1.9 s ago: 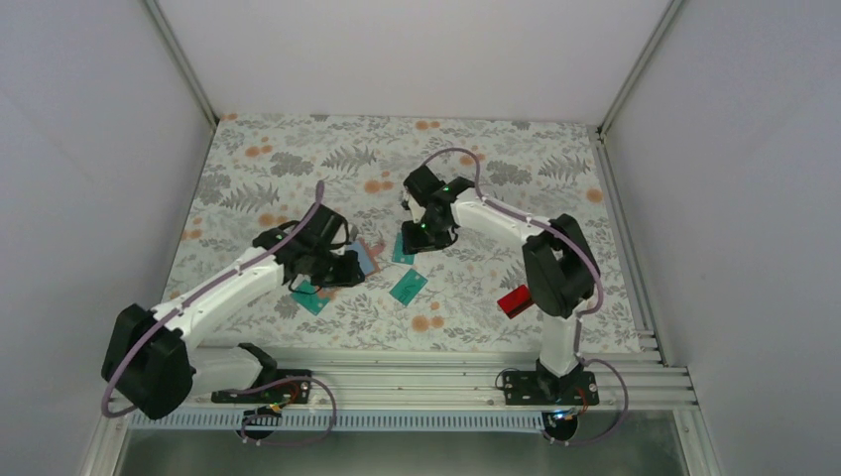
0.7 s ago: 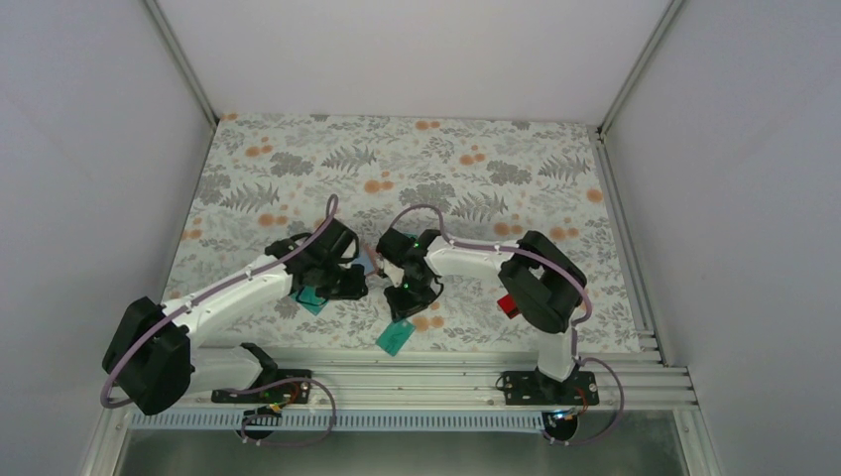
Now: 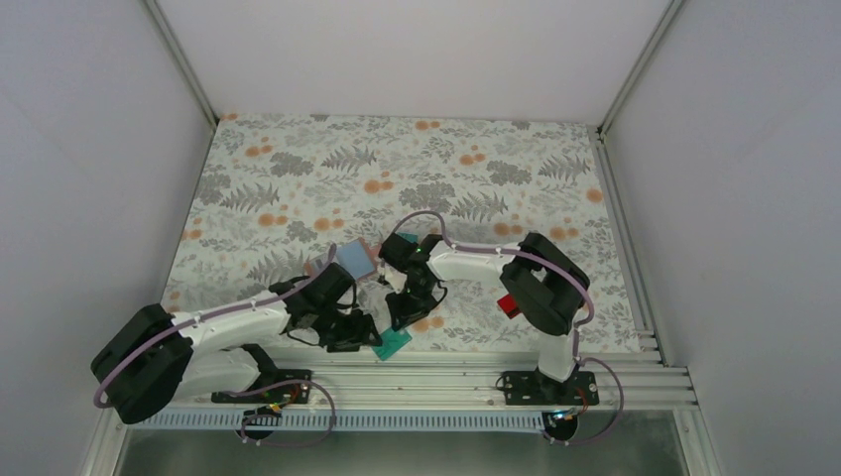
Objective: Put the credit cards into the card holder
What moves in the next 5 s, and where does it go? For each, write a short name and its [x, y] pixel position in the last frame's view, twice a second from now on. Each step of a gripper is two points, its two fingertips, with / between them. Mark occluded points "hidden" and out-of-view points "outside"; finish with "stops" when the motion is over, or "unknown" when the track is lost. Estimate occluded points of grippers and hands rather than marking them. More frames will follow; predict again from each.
teal credit card: [390, 343] [389, 345] [388, 338] [388, 330] [387, 289] [376, 212] [369, 162] [366, 145] [362, 137] [356, 129] [370, 128]
robot's left gripper: [359, 348]/[381, 343] [362, 361]/[384, 353] [370, 359]/[386, 350] [374, 344]/[380, 341] [389, 294]/[390, 294] [375, 207]/[375, 207] [362, 159]/[362, 159] [359, 141]/[359, 140] [359, 139]/[359, 139] [352, 142]/[355, 137] [346, 157]/[359, 144]
robot's right gripper: [395, 329]/[403, 326] [396, 333]/[403, 330] [397, 338]/[403, 335] [398, 339]/[405, 336] [409, 307]/[422, 304] [406, 203]/[422, 211] [397, 146]/[407, 160] [375, 143]/[384, 158] [364, 138]/[369, 146] [358, 133]/[359, 134] [372, 124]/[372, 125]

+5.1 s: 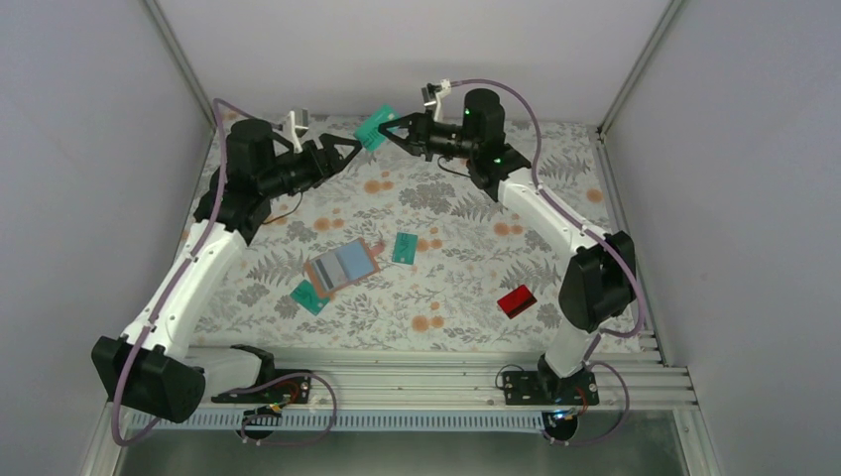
teal credit card: [376, 128] [387, 157] [387, 183] [378, 206] [373, 213] [351, 235] [337, 248] [333, 254] [331, 264] stops
robot's left gripper: [343, 157]/[359, 145] [326, 160]/[344, 158] [347, 189]/[355, 191] [365, 205]/[368, 206] [370, 209]/[370, 209] [344, 239]/[344, 239] [330, 251]/[330, 251] [330, 255]/[330, 255] [326, 263]/[326, 263] stops
robot's right gripper: [381, 127]/[382, 128] [393, 156]/[394, 156] [391, 190]/[391, 190] [380, 208]/[380, 208] [379, 209]/[379, 209] [380, 222]/[393, 222] [371, 245]/[385, 241] [378, 245]/[385, 242] stops

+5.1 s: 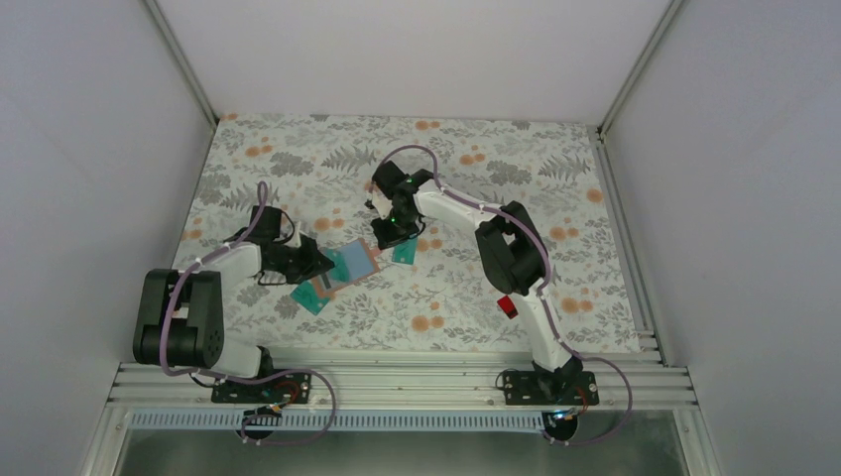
robot's left gripper: [332, 265]/[333, 265] [334, 264]/[335, 264] [336, 271]/[336, 270] [338, 267]/[338, 267] [343, 265]/[343, 265] [348, 264]/[348, 264] [343, 267]/[350, 258] [330, 267]/[346, 253] [337, 260]/[341, 257] [341, 264]/[341, 263] [343, 267]/[344, 266]
robot's right gripper: [381, 247]/[382, 247] [383, 251]/[384, 251] [385, 255]/[386, 255] [386, 255]/[387, 255] [386, 257]/[387, 256] [386, 257]/[387, 256] [386, 257]/[387, 257] [381, 254]/[389, 251] [360, 244]/[372, 242] [354, 255]/[366, 254] [355, 262]/[366, 262]

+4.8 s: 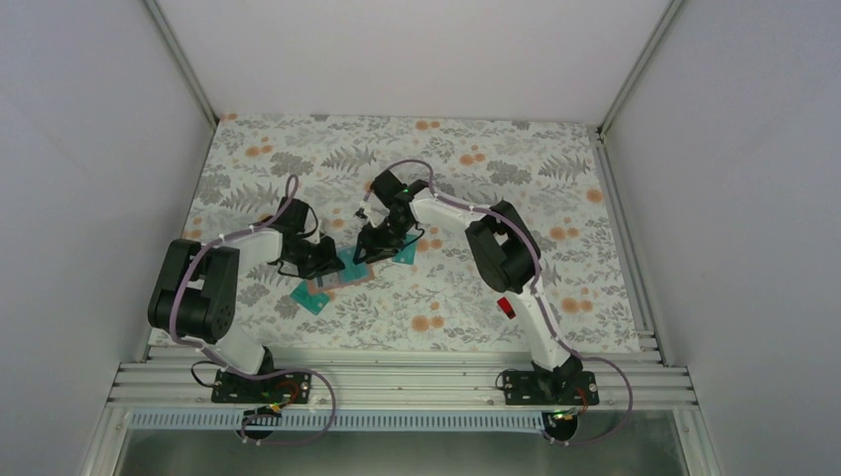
teal credit card: [352, 264] [352, 265] [351, 266] hidden hidden [328, 270] [330, 269] [340, 271] [346, 270] hidden hidden
teal credit card with black stripe: [310, 297] [310, 297] [310, 297] [310, 297] [310, 297] [310, 297] [310, 297] [316, 314] [315, 333] stops
robot's left gripper: [343, 267]/[344, 266] [344, 267]/[344, 266] [342, 264]/[343, 264] [319, 252]/[319, 252] [294, 275]/[307, 267] [297, 288]/[310, 279] [292, 283]/[306, 275] [325, 292]/[340, 286] [334, 325]/[350, 318] [311, 335]/[336, 317] [298, 350]/[318, 318]
robot's right gripper: [356, 262]/[367, 262] [355, 262]/[365, 261] [347, 263]/[356, 262] [326, 271]/[338, 269] [322, 279]/[335, 276] [338, 276]/[351, 272] [345, 276]/[358, 273] [354, 280]/[367, 276] [370, 294]/[383, 290] [345, 284]/[357, 279] [311, 310]/[317, 306]

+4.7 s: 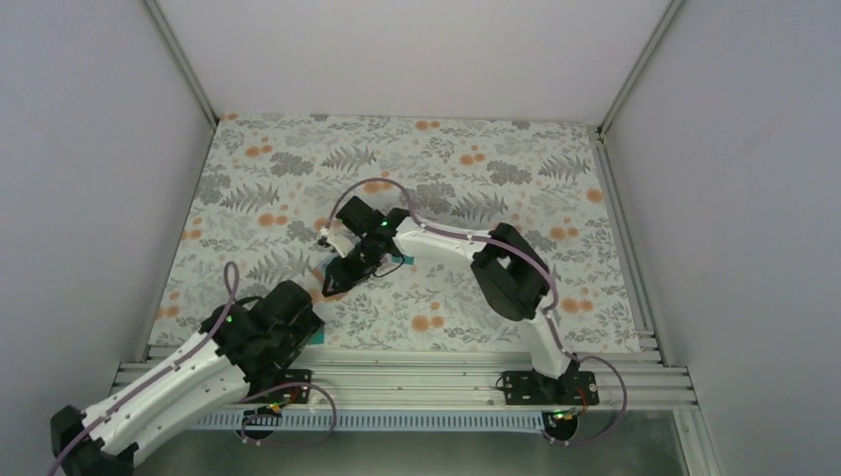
robot's left gripper: [299, 350]/[321, 324] [297, 354]/[316, 321] [294, 360]/[307, 328] [290, 350]/[299, 319] [290, 353]/[299, 322] [294, 350]/[301, 328] [297, 347]/[302, 329] [296, 347]/[302, 331] [296, 347]/[301, 332] [299, 314]/[303, 303] [296, 332]/[301, 320]
robot's right gripper: [325, 294]/[334, 289] [313, 320]/[317, 318] [318, 327]/[321, 325] [307, 311]/[309, 309] [319, 331]/[320, 330] stops

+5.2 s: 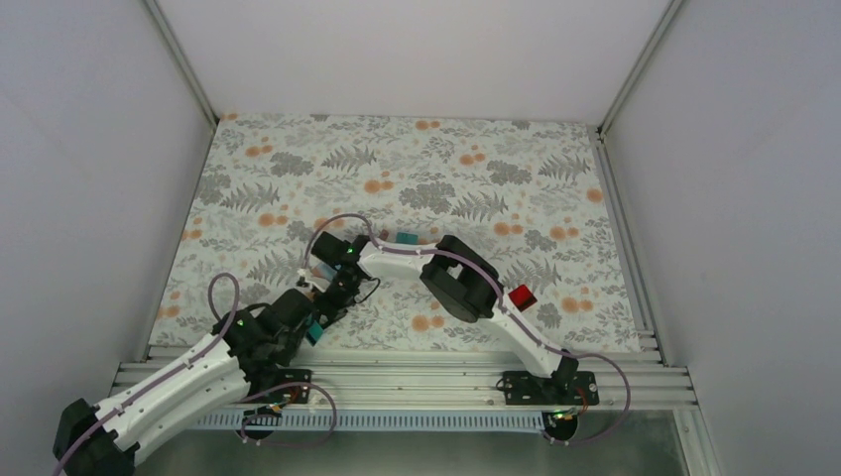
teal credit card with black stripe: [310, 329] [316, 322] [321, 317] [321, 316] [322, 313] [323, 310] [323, 309] [322, 309] [334, 317] [351, 328] [363, 335]
robot's left gripper: [295, 341]/[299, 331] [304, 335]/[310, 319] [316, 331]/[326, 305] [315, 330]/[322, 311] [316, 328]/[320, 316] [320, 324]/[323, 315] [300, 331]/[317, 305] [289, 297]/[305, 285] [313, 302]/[325, 296] [336, 320]/[349, 317] [347, 323]/[360, 321]
robot's right gripper: [315, 332]/[316, 332] [317, 330]/[319, 329] [327, 310]/[328, 309] [326, 310]/[330, 309] [329, 305]/[335, 305] [329, 302]/[336, 304] [327, 295]/[335, 295] [349, 283]/[357, 281] [384, 280]/[391, 279] [408, 314]/[418, 315] [389, 329]/[403, 336]

